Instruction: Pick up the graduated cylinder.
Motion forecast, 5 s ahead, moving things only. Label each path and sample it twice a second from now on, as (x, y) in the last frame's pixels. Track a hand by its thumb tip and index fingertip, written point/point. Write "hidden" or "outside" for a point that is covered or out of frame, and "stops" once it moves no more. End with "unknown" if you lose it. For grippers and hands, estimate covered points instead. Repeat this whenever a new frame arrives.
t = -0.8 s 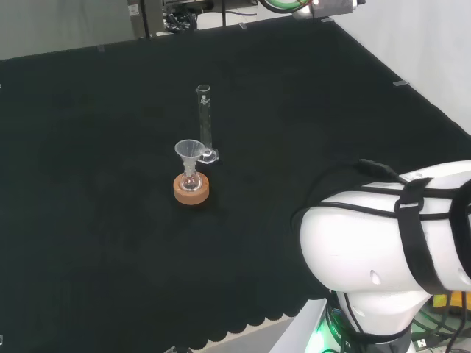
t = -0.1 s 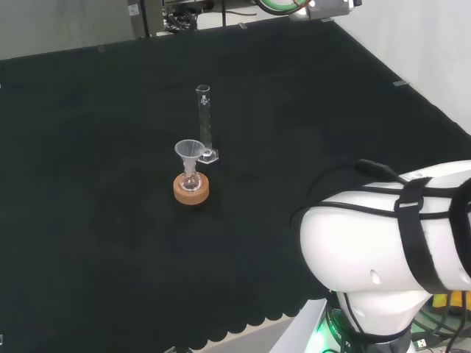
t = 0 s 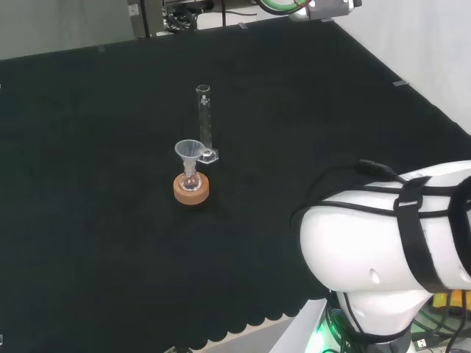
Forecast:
white and black robot hand: outside outside outside (230, 50)/(235, 20) (235, 61)/(237, 30) (247, 43)/(251, 12) (245, 61)/(247, 30) (234, 104)/(231, 72) (224, 123)/(218, 92) (213, 128)/(208, 98) (206, 131)/(202, 101)

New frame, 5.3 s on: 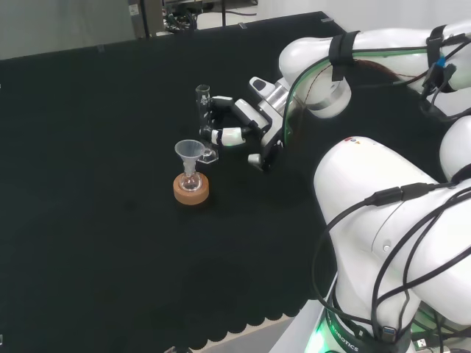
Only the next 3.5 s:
clear glass graduated cylinder: (205, 124) (205, 124) (205, 124) (205, 124) (206, 124) (209, 123) (213, 118) (218, 111)
white and black robot hand: (202, 132)/(199, 101) (199, 130)/(194, 101) (197, 130)/(194, 104) (197, 130)/(193, 107) (196, 129)/(193, 109) (198, 127)/(197, 114) (202, 122)/(201, 110) (206, 117)/(205, 104)

